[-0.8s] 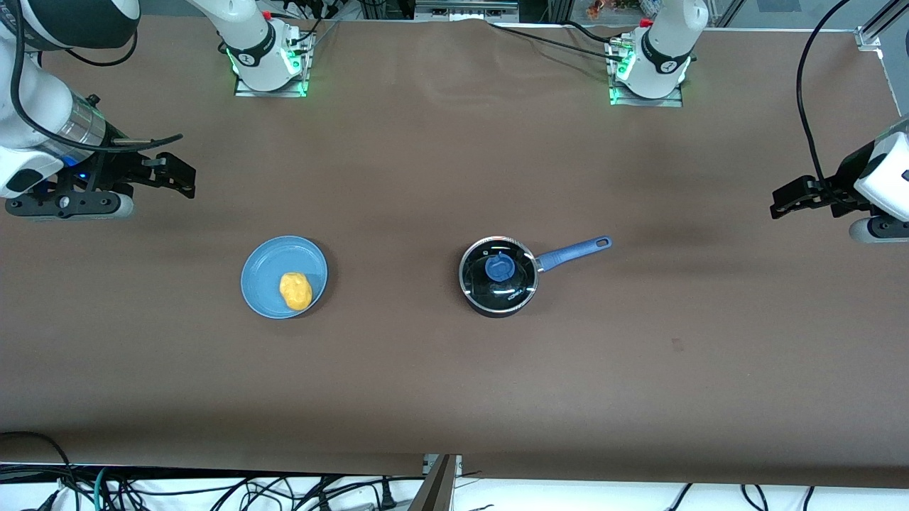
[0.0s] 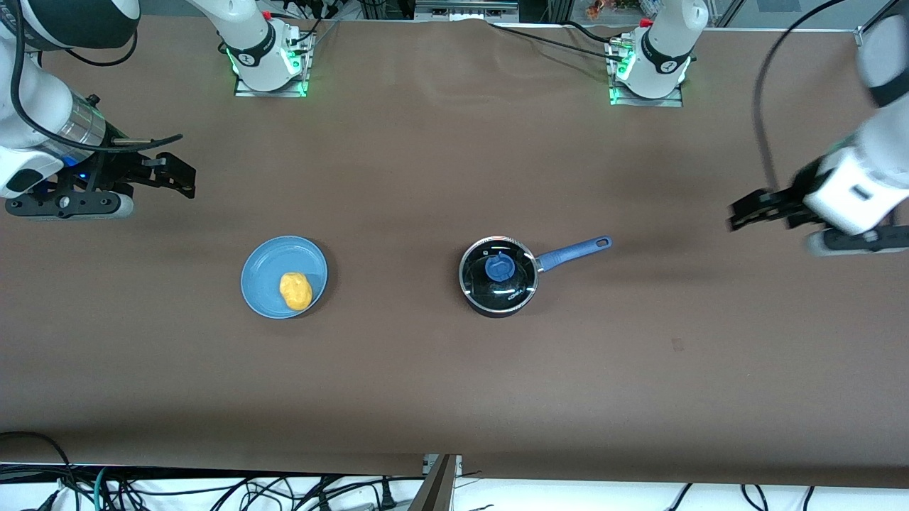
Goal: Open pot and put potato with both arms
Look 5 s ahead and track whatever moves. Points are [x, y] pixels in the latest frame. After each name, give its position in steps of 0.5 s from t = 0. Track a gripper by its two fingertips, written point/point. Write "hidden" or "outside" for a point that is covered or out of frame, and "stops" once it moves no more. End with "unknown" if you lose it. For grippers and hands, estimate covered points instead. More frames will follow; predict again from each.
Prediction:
yellow potato: [295, 291] [295, 291] [295, 291] [295, 291] [295, 291] [295, 291] [297, 291] [300, 292] [302, 292] [318, 291] [399, 280]
glass lid with blue knob: [498, 274] [498, 274] [498, 274] [498, 274] [498, 274] [498, 274] [498, 274] [512, 278] [549, 286] [668, 302] [704, 298]
robot's left gripper: [732, 225]/[785, 222] [565, 272]/[608, 259] [500, 302]/[538, 284] [490, 298]/[526, 279] [484, 289]/[519, 270] [480, 281]/[513, 264] [486, 276]/[513, 263] [487, 276]/[512, 264] [530, 288]/[559, 278] [677, 298]/[709, 300] [741, 292]/[770, 295]
robot's right gripper: [133, 194]/[190, 193] [133, 194]/[190, 193] [135, 195]/[191, 194] [157, 209]/[209, 207] [205, 238]/[252, 235] [240, 257]/[283, 248] [274, 286]/[312, 273] [279, 301]/[314, 285] [277, 301]/[309, 287] [300, 293]/[323, 285] [386, 272]/[410, 274]

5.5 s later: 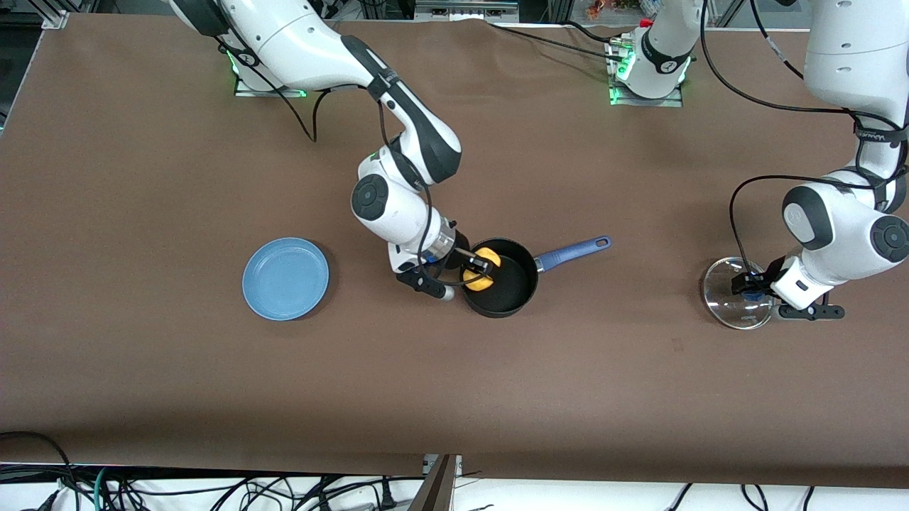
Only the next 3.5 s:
yellow potato: [481, 268] [492, 281] [502, 293] [505, 290] [497, 291] stops
robot's left gripper: [736, 291]/[763, 291] [750, 287]/[787, 286] [775, 251]/[824, 248] [770, 211]/[824, 211] stops
robot's right gripper: [473, 269]/[495, 277] [466, 275]/[498, 288] [421, 287]/[459, 295] [326, 287]/[371, 287] [215, 218]/[264, 216] [140, 148]/[194, 147] [136, 153]/[192, 148] [128, 154]/[184, 149]

